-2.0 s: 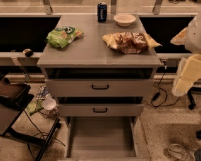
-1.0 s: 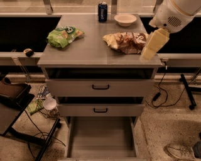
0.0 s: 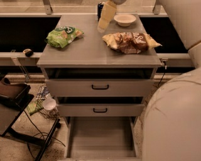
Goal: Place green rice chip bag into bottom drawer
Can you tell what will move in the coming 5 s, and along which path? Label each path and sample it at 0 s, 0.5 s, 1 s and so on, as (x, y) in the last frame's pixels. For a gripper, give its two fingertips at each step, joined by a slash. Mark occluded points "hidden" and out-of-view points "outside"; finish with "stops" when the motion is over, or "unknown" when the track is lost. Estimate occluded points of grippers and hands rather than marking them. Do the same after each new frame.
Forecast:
robot gripper: (100, 31)/(110, 1) (102, 27)/(109, 0) (100, 25)/(104, 0) (96, 24)/(97, 0) (94, 25)/(93, 2) (84, 27)/(82, 3) (78, 30)/(69, 5) (78, 37)/(51, 12) (70, 41)/(49, 21) (67, 41)/(57, 30) (66, 40)/(61, 32)

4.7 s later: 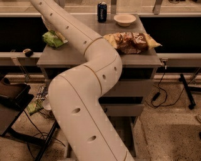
green rice chip bag: (59, 37) (61, 35) (62, 33) (69, 26) (76, 11) (72, 4) (65, 29) (65, 64) (76, 102) (78, 97) (84, 106)
robot gripper: (65, 42)/(60, 33) (66, 39)/(61, 31) (67, 36)/(63, 29) (71, 29)/(67, 22) (74, 12)/(72, 8) (67, 3)/(67, 0) (62, 32)/(62, 23) (66, 70)/(65, 58) (77, 105)/(76, 96) (79, 100)/(77, 92) (84, 108)/(83, 99)

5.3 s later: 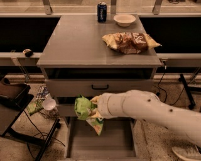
green rice chip bag: (89, 114) (87, 137) (107, 146) (129, 147) (135, 147) (128, 145) (117, 143) (111, 140) (105, 138) (101, 137) (101, 140)
robot gripper: (89, 116)/(89, 106) (88, 142)/(89, 130) (109, 152)/(110, 141) (131, 153)/(132, 142) (137, 153)/(139, 143) (129, 150)/(131, 140) (118, 147)/(121, 137) (112, 144)/(115, 135) (106, 140)/(109, 132) (102, 139)/(105, 129) (100, 143)/(107, 125)

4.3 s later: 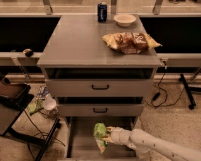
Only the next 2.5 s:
green rice chip bag: (101, 136) (101, 139) (101, 142) (101, 144) stops
robot gripper: (102, 138)/(104, 130) (101, 142)/(106, 126) (99, 145)/(109, 122) (99, 149)/(110, 120) (107, 156)/(113, 126) (115, 160)/(117, 132)

